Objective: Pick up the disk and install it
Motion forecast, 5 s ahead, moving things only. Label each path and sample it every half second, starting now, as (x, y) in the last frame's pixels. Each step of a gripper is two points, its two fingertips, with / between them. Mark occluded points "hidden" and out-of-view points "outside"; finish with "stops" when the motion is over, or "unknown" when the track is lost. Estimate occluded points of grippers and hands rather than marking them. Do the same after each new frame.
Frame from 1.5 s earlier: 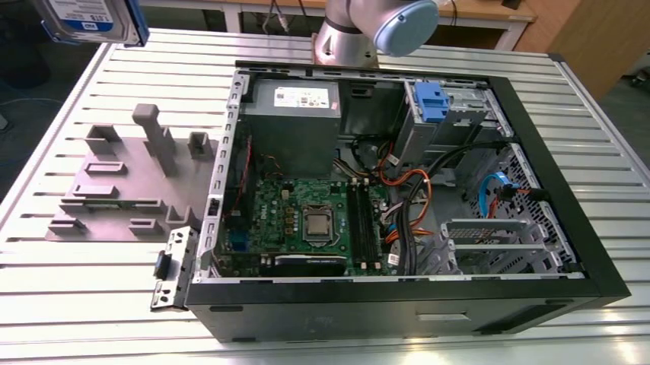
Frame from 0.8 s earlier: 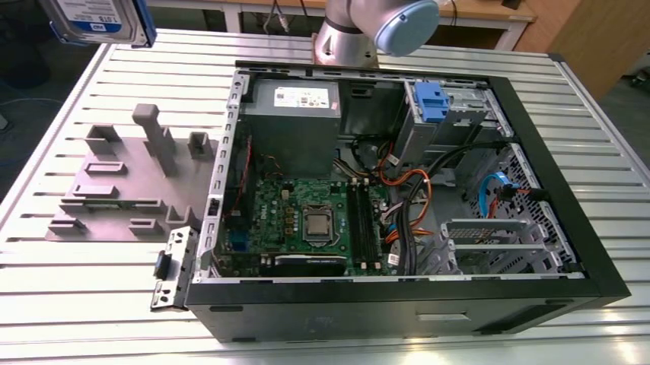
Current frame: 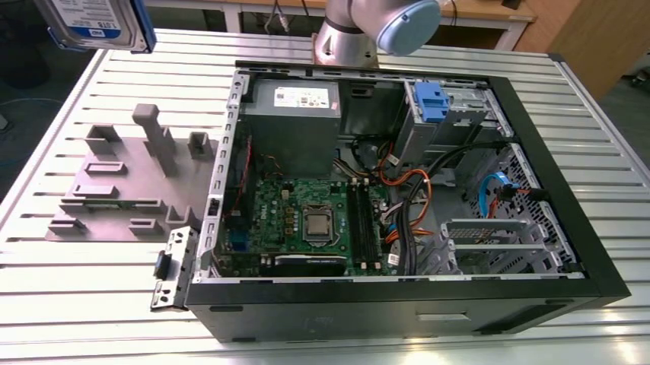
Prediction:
hard disk in blue caddy: (96, 0) (101, 0) (106, 0) (111, 0) (115, 0) (116, 0) (117, 0) (118, 0) (122, 0) (127, 0) (131, 0)

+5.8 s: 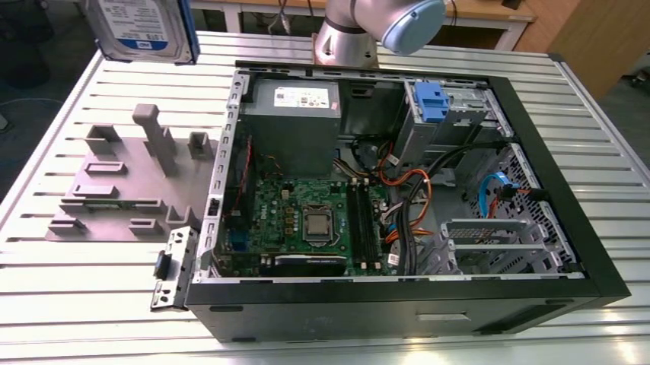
hard disk in blue caddy: (139, 0) (147, 4) (155, 7) (163, 11) (171, 14) (180, 18) (189, 22) (201, 27) (212, 32) (224, 37) (236, 43)
gripper: outside outside outside outside outside outside outside outside/(140, 7) (168, 0)/(160, 14) (192, 5)/(185, 20) (203, 9)/(197, 24)

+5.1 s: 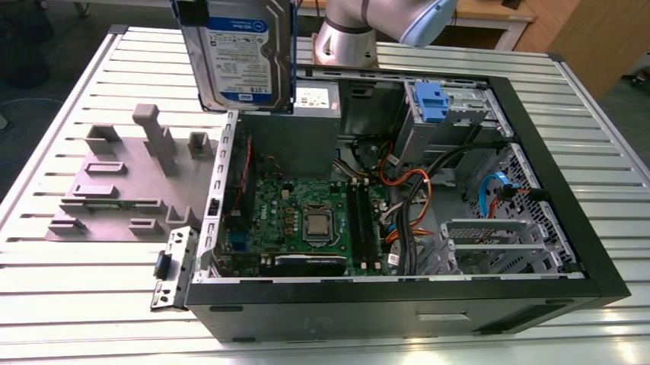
hard disk in blue caddy: (239, 44) (241, 44) (242, 45) (244, 45) (245, 45) (246, 45) (247, 45) (249, 45) (253, 45) stops
gripper: (204, 10)/(198, 25) (206, 11)/(200, 26) (207, 11)/(201, 26) (209, 11)/(204, 26) (212, 11)/(206, 26) (212, 11)/(207, 26) (213, 11)/(207, 26) (216, 12)/(211, 26) (221, 12)/(216, 27) stops

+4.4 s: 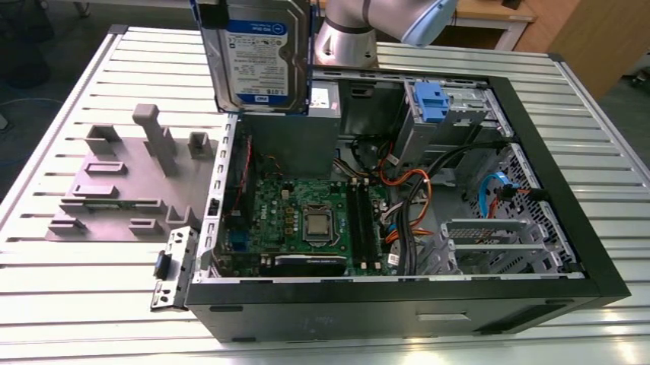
hard disk in blue caddy: (256, 46) (257, 46) (260, 46) (263, 46) (265, 46) (268, 46) (270, 46) (272, 47) (272, 47) (279, 49) (288, 53)
gripper: (223, 12)/(218, 27) (224, 12)/(219, 27) (226, 13)/(222, 27) (230, 13)/(225, 28) (234, 13)/(229, 28) (237, 13)/(232, 28) (238, 13)/(234, 28) (238, 13)/(234, 28) (238, 13)/(234, 28) (246, 15)/(242, 29) (253, 19)/(249, 34)

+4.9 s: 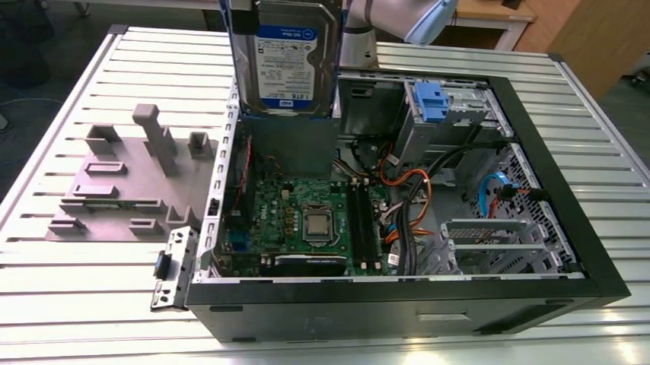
hard disk in blue caddy: (286, 52) (295, 56) (304, 60) (313, 65) (322, 69) (342, 74) (362, 77) (369, 81) (372, 84) stops
gripper: (252, 18)/(249, 33) (254, 24)/(250, 39) (260, 28)/(257, 43) (266, 32)/(263, 48) (284, 37)/(282, 54) (307, 43)/(306, 59) (329, 49)/(329, 65) (337, 54)/(338, 71) stops

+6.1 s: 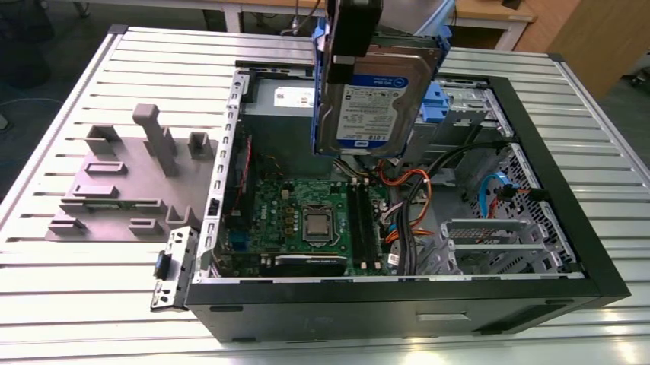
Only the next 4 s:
hard disk in blue caddy: (374, 92) (376, 101) (378, 109) stops
gripper: (338, 62)/(340, 80) (339, 71)/(341, 89) (340, 78)/(342, 97) (340, 81)/(342, 100) (341, 79)/(342, 98) (341, 76)/(343, 95) (341, 75)/(343, 95) (341, 76)/(343, 95) (342, 81)/(343, 100)

